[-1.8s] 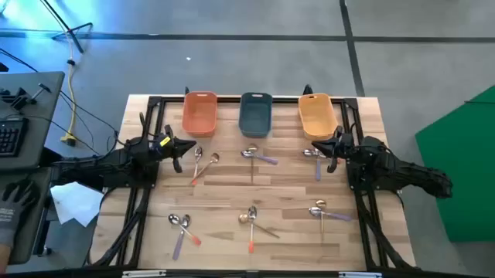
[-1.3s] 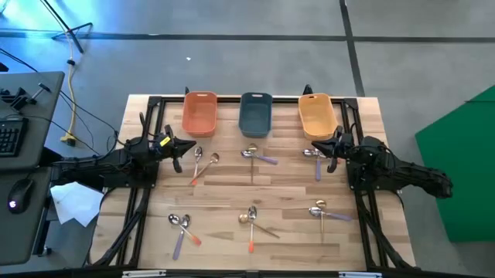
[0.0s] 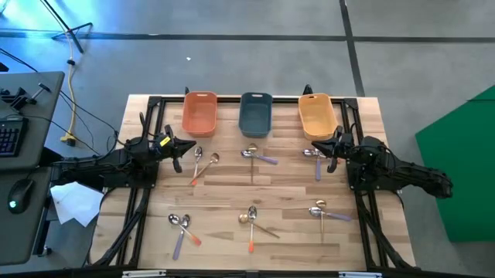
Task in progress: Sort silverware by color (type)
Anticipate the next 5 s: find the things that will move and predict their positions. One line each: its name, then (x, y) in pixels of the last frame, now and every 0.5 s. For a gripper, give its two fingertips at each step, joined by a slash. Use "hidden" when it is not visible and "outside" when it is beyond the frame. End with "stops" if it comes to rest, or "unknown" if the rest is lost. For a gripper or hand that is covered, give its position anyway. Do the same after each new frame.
purple-handled spoon: (259, 158) (259, 158) (259, 158) (259, 158) (259, 158) (259, 158) (259, 158) (260, 158) (263, 151) (285, 128) (319, 110)
robot's right gripper: (312, 143)/(312, 143) (314, 139)/(314, 139) (317, 135)/(317, 135) (295, 135)/(295, 134) (270, 148)/(271, 141) (259, 161)/(262, 153) (260, 160)/(262, 153) (262, 157)/(262, 156) (264, 160)/(264, 158) (306, 117)/(307, 115) (319, 112)/(321, 111)

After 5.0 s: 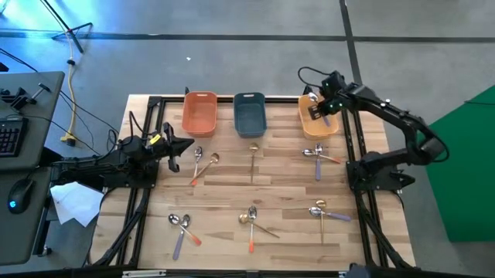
purple-handled spoon: (319, 110) (315, 117) (315, 118) stops
gold spoon: (205, 168) (205, 168) (205, 168) (205, 168) (205, 168) (205, 168) (205, 168) (205, 168) (201, 144) (198, 120) (197, 112)
robot's left gripper: (194, 141)/(194, 141) (196, 142)/(196, 143) (196, 143)/(196, 143) (196, 143)/(196, 143) (204, 150)/(204, 150) (208, 157)/(210, 160) (207, 160)/(210, 167) (208, 163)/(209, 167) (210, 166)/(210, 166) (206, 124)/(206, 124) (203, 104)/(204, 104)
robot's right gripper: (319, 112)/(321, 111) (315, 117)/(316, 116) (317, 120)/(319, 119) (314, 107)/(318, 104) (296, 105)/(296, 105) (292, 108)/(292, 108) stops

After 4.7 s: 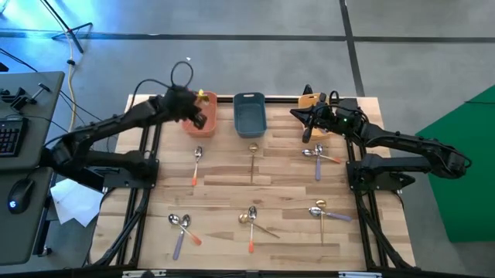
gold spoon: (196, 110) (198, 113) (199, 116) (202, 118) stops
robot's left gripper: (200, 108)/(200, 108) (202, 106)/(202, 106) (203, 111)/(203, 111) (202, 111)/(204, 113) (206, 102)/(207, 104) (213, 131)/(214, 131) (217, 169)/(217, 169) (217, 185)/(217, 185) (221, 187)/(221, 188) stops
robot's right gripper: (291, 111)/(291, 111) (291, 111)/(291, 111) (291, 111)/(291, 111) (291, 111)/(291, 111) (291, 113)/(291, 113) (287, 121)/(287, 120) (285, 147)/(285, 142) (313, 148)/(316, 143) (309, 157)/(314, 149) (310, 159)/(314, 150) (311, 159)/(313, 154)

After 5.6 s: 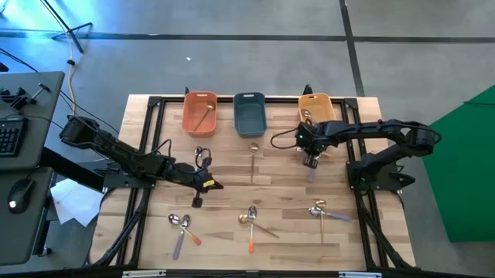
orange-handled spoon: (314, 151) (291, 133) (260, 119) (252, 113) (252, 113) (253, 116) (259, 118) stops
robot's left gripper: (224, 188)/(224, 188) (229, 164)/(229, 164) (223, 133)/(223, 133) (219, 131)/(219, 131) (217, 128)/(217, 128) (217, 128)/(217, 128) (217, 128)/(217, 128) (218, 129)/(218, 129) (226, 139)/(226, 139) (229, 145)/(229, 146) (228, 139)/(228, 139)
robot's right gripper: (309, 150)/(309, 150) (283, 135)/(283, 135) (248, 111)/(248, 111) (249, 109)/(249, 109) (251, 109)/(251, 109) (251, 113)/(251, 112) (250, 115)/(252, 114) (255, 103)/(255, 103) (267, 116)/(267, 116) (281, 123)/(281, 123) (287, 112)/(287, 112)

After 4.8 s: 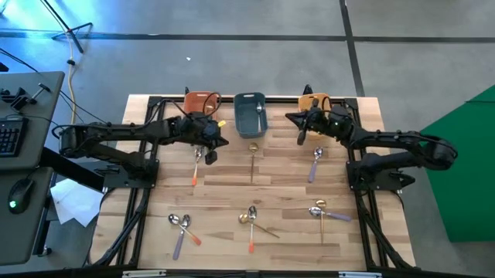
orange-handled spoon: (184, 229) (184, 229) (184, 229) (184, 229) (184, 229) (184, 229) hidden hidden hidden (211, 199) (228, 157)
robot's left gripper: (228, 142)/(228, 142) (225, 136)/(225, 136) (229, 155)/(229, 155) (218, 184)/(218, 184) (212, 202)/(212, 203) (194, 223)/(192, 229) (192, 229)/(188, 237) (188, 227)/(187, 230) (190, 221)/(190, 221) (218, 185)/(218, 185) (253, 119)/(253, 119)
robot's right gripper: (286, 114)/(286, 114) (290, 107)/(290, 107) (284, 117)/(284, 117) (278, 133)/(278, 133) (276, 144)/(276, 144) stops

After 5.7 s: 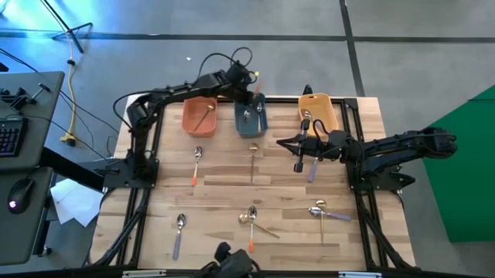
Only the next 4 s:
orange-handled spoon: (253, 100) (252, 104) (251, 109) (251, 113) (252, 117) stops
robot's left gripper: (253, 101)/(253, 101) (252, 109)/(252, 109) (251, 111)/(251, 111) (250, 111)/(251, 111) (245, 101)/(247, 103) (226, 103)/(227, 103) (234, 99)/(234, 99) (240, 98)/(240, 98) (235, 124)/(235, 124)
robot's right gripper: (277, 142)/(277, 142) (276, 142)/(276, 142) (276, 142)/(276, 142) (276, 142)/(276, 142) (276, 142)/(276, 142) (276, 142)/(276, 142) (276, 142)/(276, 142) (274, 143)/(274, 143) (272, 174)/(272, 172)

